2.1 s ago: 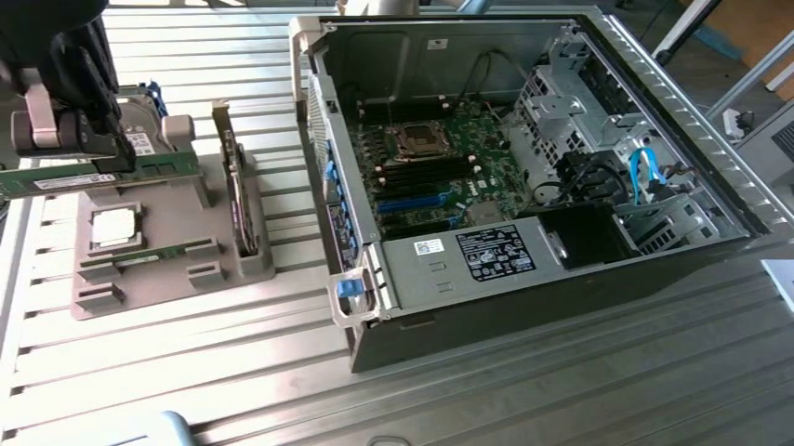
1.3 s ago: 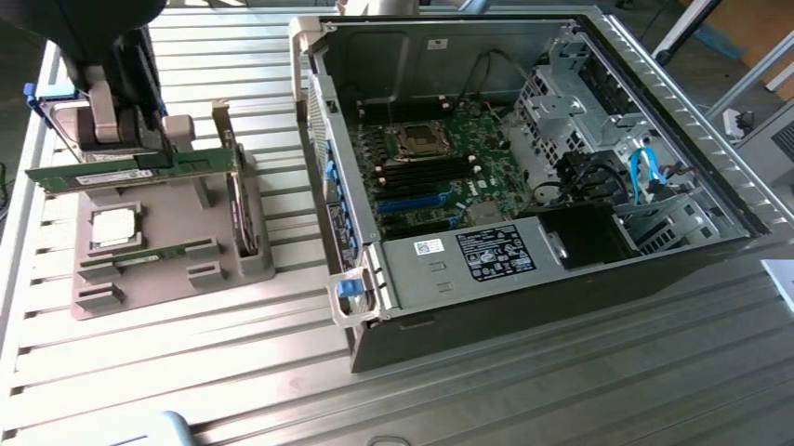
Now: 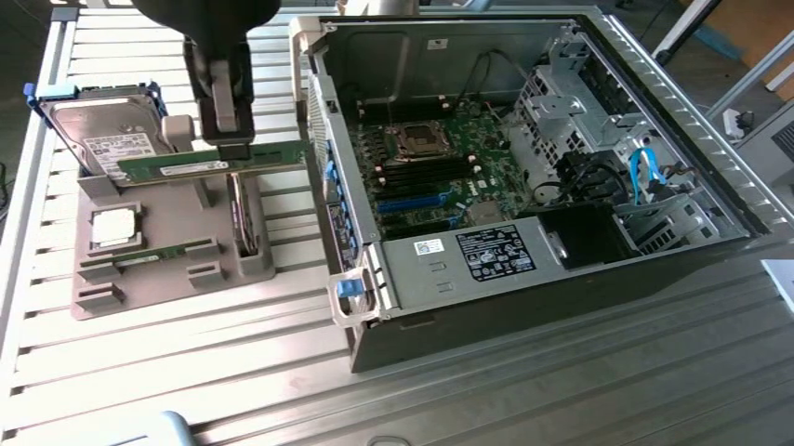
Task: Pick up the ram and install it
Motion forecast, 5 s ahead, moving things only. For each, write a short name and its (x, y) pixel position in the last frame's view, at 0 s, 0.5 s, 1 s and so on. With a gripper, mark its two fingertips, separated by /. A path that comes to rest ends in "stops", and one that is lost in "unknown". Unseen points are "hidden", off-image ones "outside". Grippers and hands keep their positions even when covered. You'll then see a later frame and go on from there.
green RAM stick: (213, 162) (238, 159) (269, 157) (300, 153) (328, 150) (356, 147) (378, 144) (399, 142) (421, 139) (437, 138) (452, 137)
black robot gripper: (234, 156)/(236, 149) (261, 154)/(261, 146) (292, 150)/(292, 143) (323, 147)/(323, 141) (349, 144)/(349, 138) (376, 142)/(376, 134) (398, 139)/(397, 132) (419, 137)/(418, 130) (440, 134)/(439, 128) (456, 133)/(454, 126) (471, 132)/(469, 125)

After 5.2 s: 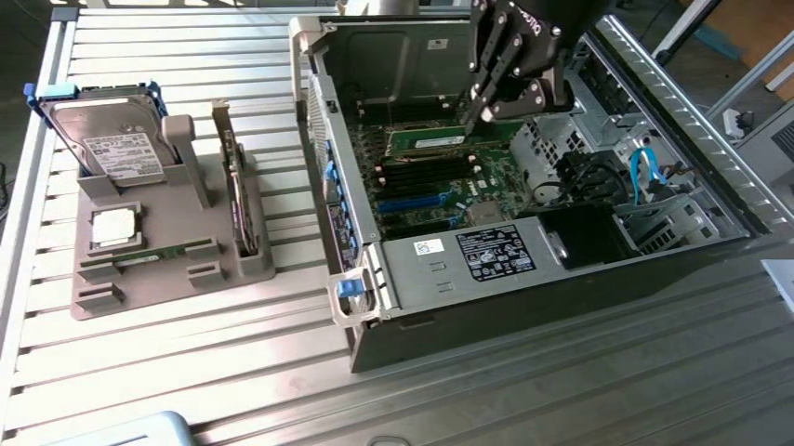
green RAM stick: (458, 136) (468, 135) (473, 135) (475, 135) (476, 136) (476, 136) (482, 135) (482, 131) (478, 124) (469, 108) (461, 93)
black robot gripper: (476, 131)/(475, 125) (486, 130)/(485, 124) (492, 130)/(490, 124) (494, 130)/(493, 124) (495, 131)/(493, 125) (495, 131)/(494, 125) (500, 130)/(499, 124) (500, 126)/(498, 120) (495, 119)/(494, 113) (485, 103)/(484, 97) (477, 88)/(475, 82)

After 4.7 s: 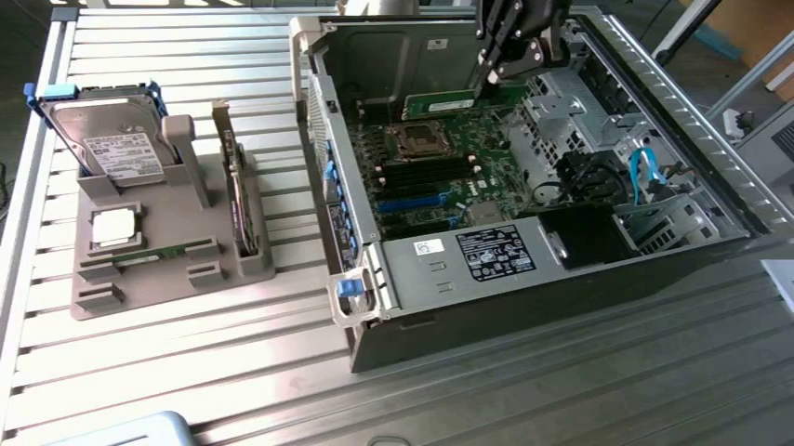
green RAM stick: (465, 102) (458, 87) (454, 78) stops
black robot gripper: (481, 97)/(480, 90) (474, 83)/(472, 77) (469, 74)/(468, 68) stops

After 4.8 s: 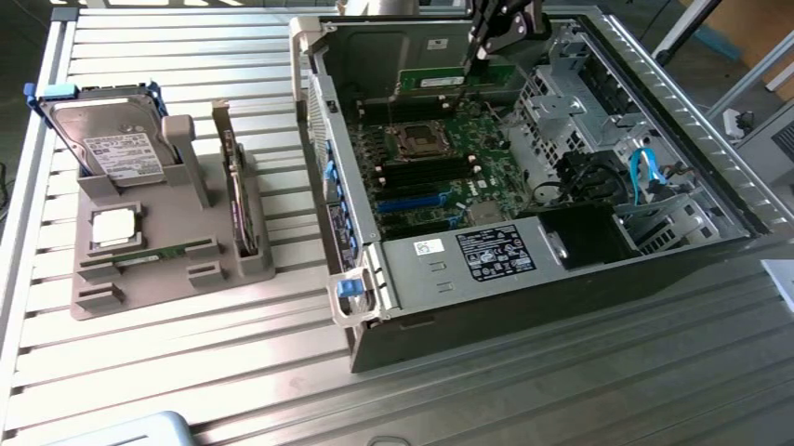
green RAM stick: (457, 77) (454, 86) (449, 98) (448, 104) (446, 110) (444, 116) (442, 123) (440, 129) (438, 136) (435, 143) (435, 147)
black robot gripper: (473, 73)/(471, 67) (469, 82)/(468, 76) (464, 94)/(463, 88) (462, 99)/(460, 93) (459, 105)/(458, 99) (458, 111)/(457, 105) (456, 118)/(455, 112) (454, 124)/(452, 118) (451, 131)/(450, 125) (448, 138)/(447, 132) (448, 142)/(446, 136)

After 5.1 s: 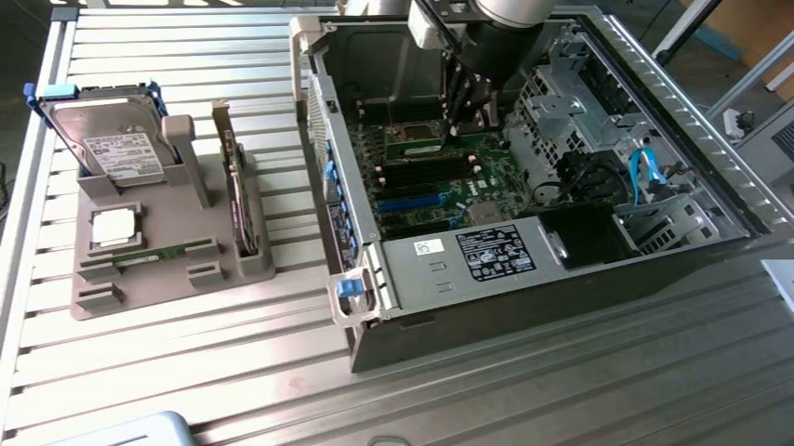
green RAM stick: (435, 147) (439, 147) (440, 148) (438, 151) (441, 151) (443, 153) (444, 156) (442, 162) (441, 164) stops
black robot gripper: (448, 142)/(447, 136) (451, 142)/(450, 135) (452, 143)/(451, 137) (450, 146)/(449, 140) (454, 146)/(453, 140) (456, 148)/(455, 142) (457, 151)/(455, 145) (455, 157)/(453, 151) (453, 159)/(452, 152) stops

